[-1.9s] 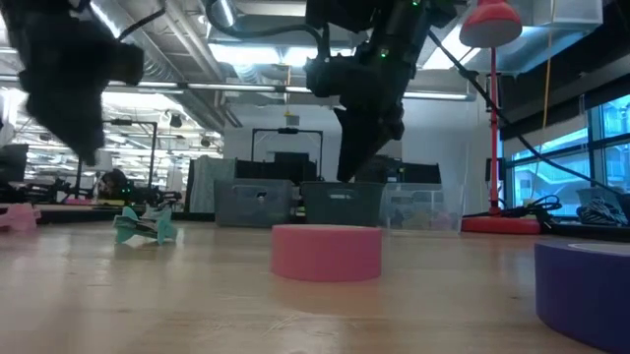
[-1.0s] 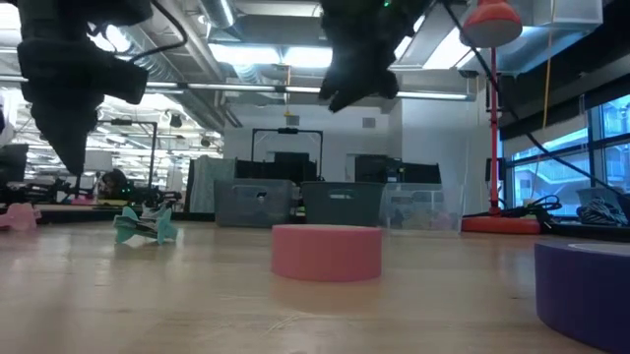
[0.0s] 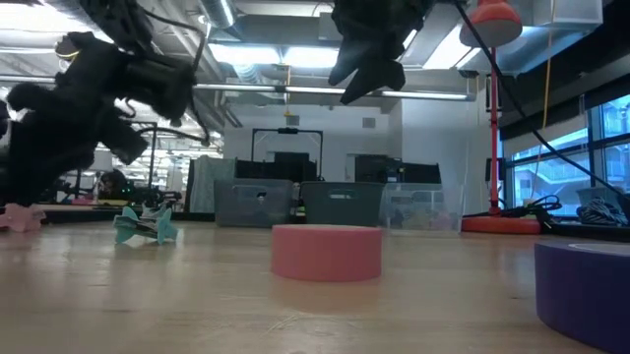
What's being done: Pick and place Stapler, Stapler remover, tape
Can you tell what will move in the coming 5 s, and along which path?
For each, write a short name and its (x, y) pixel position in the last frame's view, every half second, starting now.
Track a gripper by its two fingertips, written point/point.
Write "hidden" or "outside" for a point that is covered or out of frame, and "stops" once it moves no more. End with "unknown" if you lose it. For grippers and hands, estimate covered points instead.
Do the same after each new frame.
small pink staple remover: (21, 217) (21, 217) (21, 217) (21, 217) (21, 217) (21, 217) (21, 217) (74, 194) (155, 160) (235, 126) hidden
robot's left gripper: (15, 203)/(5, 198) (41, 163)/(29, 147) (40, 168)/(26, 161) (21, 195)/outside outside outside outside outside (146, 204)/(150, 204) (243, 144)/(247, 139) (299, 62)/(300, 52)
robot's right gripper: (332, 84)/(343, 103) (347, 95)/(358, 112) (346, 95)/(357, 111) (351, 98)/(361, 113) (351, 98)/(361, 113) (344, 93)/(354, 110) (337, 89)/(348, 106) (336, 88)/(347, 105) (334, 59)/(345, 80) (338, 31)/(346, 54) (330, 20)/(338, 45)

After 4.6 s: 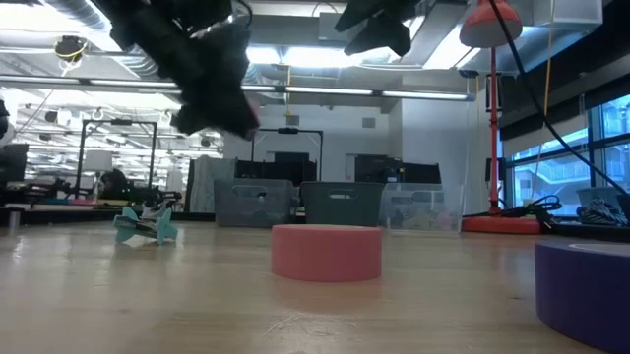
robot's left gripper: (251, 137)/(255, 131) (302, 52)/(304, 42) (314, 18)/(314, 7) (329, 12)/(328, 1) (347, 1)/outside (346, 15)/(345, 4) (346, 12)/(345, 1) (346, 14)/(344, 3) (345, 15)/(344, 4) (344, 16)/(343, 6) (343, 4)/outside
robot's right gripper: (338, 31)/(346, 54) (326, 11)/(333, 37) outside/(318, 17) outside/(316, 13) outside/(320, 18) outside/(320, 22) outside outside/(322, 1) outside/(332, 15) outside/(330, 8) outside/(327, 5)

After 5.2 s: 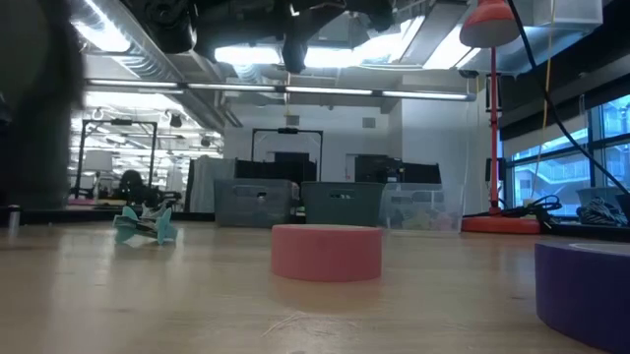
small pink staple remover: hidden hidden hidden hidden hidden hidden (402, 84) (419, 175) (410, 209) (405, 214) (401, 218)
robot's left gripper: (343, 3)/outside outside outside outside outside (348, 33)/outside (318, 127)/(329, 84) (316, 129)/(329, 84) (315, 130)/(330, 84) (308, 138)/(323, 94) (302, 140)/(299, 101)
robot's right gripper: outside/(325, 6) outside outside outside outside outside (391, 88)/(395, 92) (406, 182)/(410, 184) (394, 190)/(404, 192) (424, 88)/(427, 110) (457, 44)/(462, 71)

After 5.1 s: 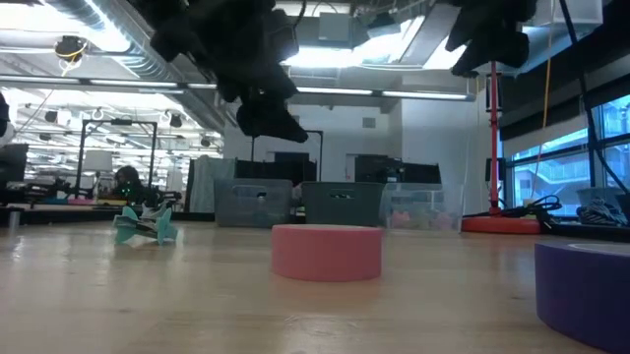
pink tape roll: (327, 253) (323, 252) (319, 252) (315, 252) (315, 248) (314, 244) (320, 203) (329, 135) (339, 167) hidden hidden
robot's left gripper: (301, 138)/(291, 97) (323, 184)/(343, 126) (325, 249)/(353, 228) (307, 242)/(330, 213) (293, 246)/(315, 241) (294, 257)/(306, 256) (312, 185)/(314, 182) (333, 117)/(334, 116) (336, 171)/(337, 171) (339, 208)/(339, 208) (347, 188)/(354, 187)
robot's right gripper: (449, 52)/(455, 74) (453, 80)/(461, 97) (457, 82)/(462, 97) (462, 82)/(465, 98) (464, 84)/(467, 99) (464, 84)/(467, 99) (466, 85)/(470, 99) (460, 63)/(472, 80) (457, 69)/(471, 82) (456, 76)/(470, 87) (457, 75)/(470, 87)

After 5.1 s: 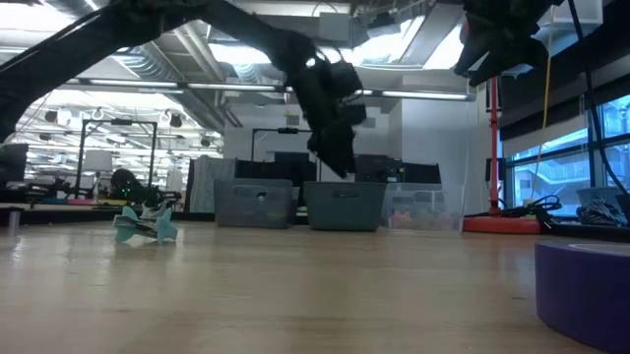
robot's left gripper: (344, 177)/(352, 174) (295, 105)/(303, 87) outside (61, 62)/(62, 30) outside outside outside outside (121, 147)/(120, 143) (249, 158)/(251, 157) (257, 196)/(258, 195)
robot's right gripper: (457, 75)/(470, 87) (458, 75)/(471, 87) (458, 75)/(470, 87) (445, 68)/(458, 81) stops

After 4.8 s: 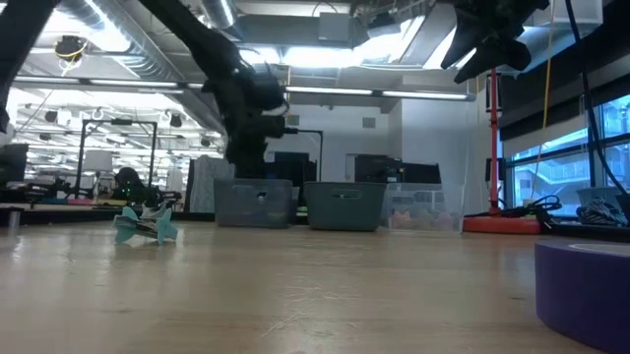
robot's left gripper: (261, 185)/(262, 184) (241, 202)/(241, 201) (238, 212)/(239, 212) (238, 224)/(239, 224) (259, 189)/(266, 185) (235, 133)/(243, 115) (149, 146)/(178, 142) (133, 191)/(161, 194) (135, 202)/(161, 207) (134, 205)/(164, 207) (134, 210)/(160, 214)
robot's right gripper: (442, 69)/(455, 83) (442, 69)/(455, 83) (442, 70)/(455, 83) (443, 69)/(455, 83) (443, 69)/(455, 83) (443, 69)/(455, 83) (432, 59)/(444, 74) (429, 55)/(440, 71) stops

